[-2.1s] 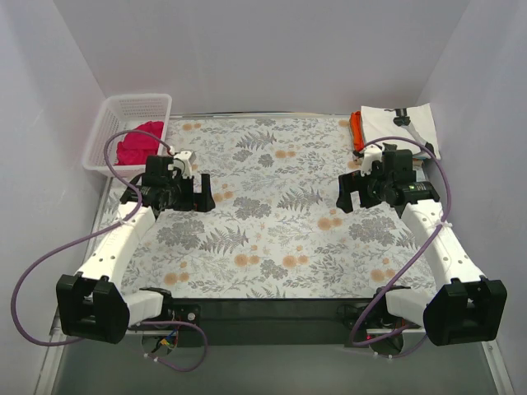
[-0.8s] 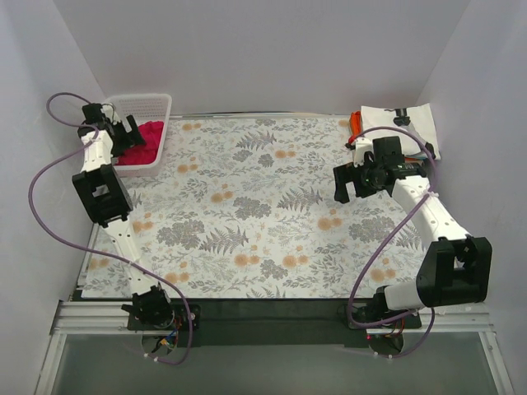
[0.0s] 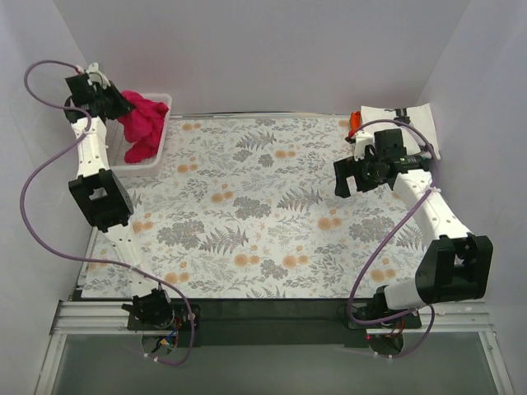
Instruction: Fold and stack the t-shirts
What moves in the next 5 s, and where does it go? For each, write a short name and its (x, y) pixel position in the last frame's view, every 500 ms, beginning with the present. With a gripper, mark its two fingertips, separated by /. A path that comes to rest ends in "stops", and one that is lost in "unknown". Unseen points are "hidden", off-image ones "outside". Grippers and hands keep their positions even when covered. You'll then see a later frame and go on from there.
crimson t-shirt: (144, 125) (224, 89) (268, 207) (265, 214) (265, 214) (267, 213) (269, 207) stops
robot's left gripper: (133, 107)/(135, 105) (216, 62)/(218, 62) (227, 187)/(232, 187) (207, 199)/(221, 205) (231, 236)/(237, 255) (231, 248)/(233, 253) (227, 189)/(229, 191) (190, 151)/(193, 152) (184, 155)/(186, 155) (188, 145)/(190, 145) (191, 147)/(193, 147)
robot's right gripper: (337, 192)/(362, 183) (344, 184)/(370, 176) (345, 187)/(369, 178) (343, 217)/(352, 212) (335, 234)/(341, 230) (336, 234)/(337, 234) (352, 201)/(352, 200) (369, 231)/(370, 230) (364, 261)/(365, 257) (335, 182)/(342, 173) (332, 166)/(339, 159)

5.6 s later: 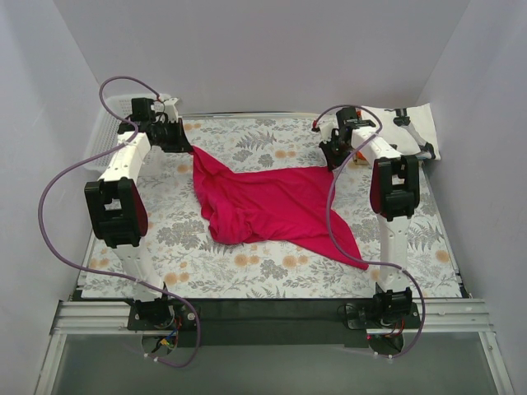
crimson t-shirt: (272, 207) (274, 168) (277, 129) (277, 126) (278, 165) (281, 216) (276, 208) (271, 200) (268, 196) stops
robot's left gripper: (191, 150)/(193, 150) (178, 96)/(180, 96) (164, 67)/(166, 68) (130, 61)/(134, 62) (54, 82)/(60, 83) (161, 141)/(164, 141) (192, 158)/(194, 158) (190, 136)/(202, 136) (191, 185)/(193, 185) (193, 217)/(195, 218) (187, 225)/(189, 226)
robot's right gripper: (329, 170)/(330, 169) (375, 99)/(376, 99) (393, 71)/(394, 71) (433, 52)/(435, 51) (483, 63)/(486, 62) (373, 130)/(374, 130) (347, 152)/(347, 152) (345, 136)/(355, 129) (349, 180)/(350, 179) (351, 207)/(351, 206) (352, 213)/(352, 212)

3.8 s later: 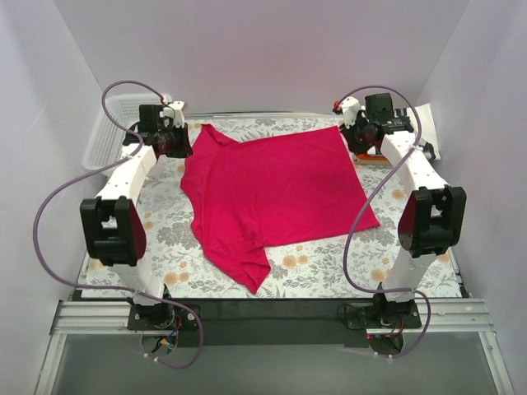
robot's left gripper: (190, 153)/(193, 153) (190, 219)/(192, 219) (196, 225)/(198, 225) (168, 216)/(171, 216) (216, 204)/(223, 210) (233, 246)/(238, 254) (237, 246)/(242, 255) (244, 242)/(245, 244) (240, 243)/(244, 256) (235, 243)/(238, 253) (236, 242)/(239, 252)
robot's right gripper: (350, 150)/(354, 147) (351, 202)/(352, 202) (352, 212)/(352, 212) (347, 214)/(347, 213) (337, 216)/(338, 215) (351, 213)/(352, 213) stops

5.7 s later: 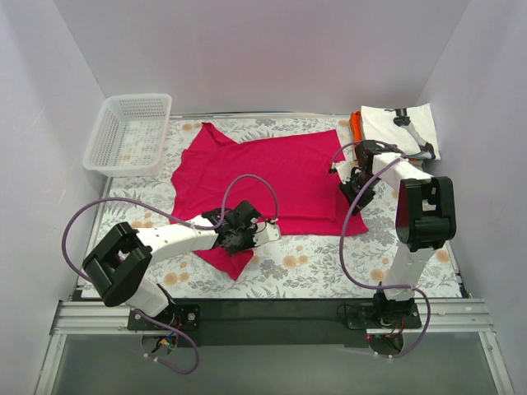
crimson t-shirt: (263, 191) (263, 191) (263, 191) (263, 191) (263, 194) (263, 196) (263, 198) (263, 199) (265, 207) stops
robot's left gripper: (238, 244)/(238, 247) (262, 236)/(262, 239) (255, 243)/(258, 252) (235, 263)/(236, 270) (213, 282)/(213, 291) (210, 232)/(216, 239) (190, 252)/(196, 258) (192, 227)/(200, 233) (182, 239)/(190, 244) (192, 215)/(201, 220) (193, 149)/(205, 151)
robot's right gripper: (353, 215)/(354, 214) (354, 215)/(355, 214) (354, 214)/(355, 213) (358, 210)/(360, 209) (359, 221)/(360, 220) (359, 229)/(360, 228) (367, 249)/(368, 248) (360, 210)/(361, 210) (361, 233)/(361, 232) (360, 215)/(362, 212) (346, 144)/(349, 142)

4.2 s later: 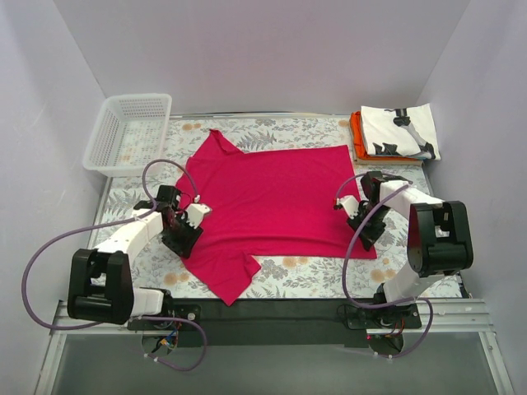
crimson t-shirt: (266, 210) (266, 210) (266, 210) (266, 210) (266, 210) (266, 210) (266, 210) (266, 210) (266, 213) (266, 217) (266, 221)
robot's left gripper: (181, 250)/(189, 257) (198, 161)/(209, 165) (193, 150)/(205, 151) (192, 154)/(205, 155) (190, 151)/(203, 152) (191, 156)/(202, 156) (196, 151)/(203, 152) (200, 147)/(202, 148) (196, 144)/(198, 145) (190, 151)/(192, 152) (190, 174)/(192, 174)
robot's right gripper: (366, 249)/(367, 248) (351, 159)/(354, 157) (345, 145)/(350, 143) (341, 148)/(347, 146) (343, 146)/(344, 146) (343, 146)/(343, 146) (342, 146)/(343, 146) (343, 147)/(344, 147) (350, 138)/(350, 138) (351, 148)/(352, 148) (352, 168)/(353, 167)

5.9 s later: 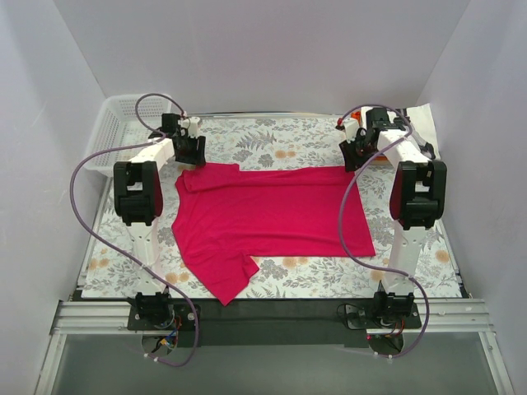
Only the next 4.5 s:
robot's left gripper: (194, 161)/(205, 163) (207, 164)/(209, 165) (206, 158)/(208, 158) (207, 207)/(211, 210) (212, 187)/(221, 193) (222, 192)/(230, 197) (233, 195)/(234, 196) (240, 204)/(243, 207) (211, 176)/(221, 180) (196, 181)/(203, 182)
robot's right gripper: (347, 170)/(352, 167) (347, 178)/(352, 174) (350, 180)/(352, 179) (354, 185)/(354, 185) (354, 184)/(356, 183) (352, 187)/(356, 184) (352, 186)/(356, 183) (353, 185)/(356, 182) (350, 168)/(354, 165) (335, 175)/(338, 173)

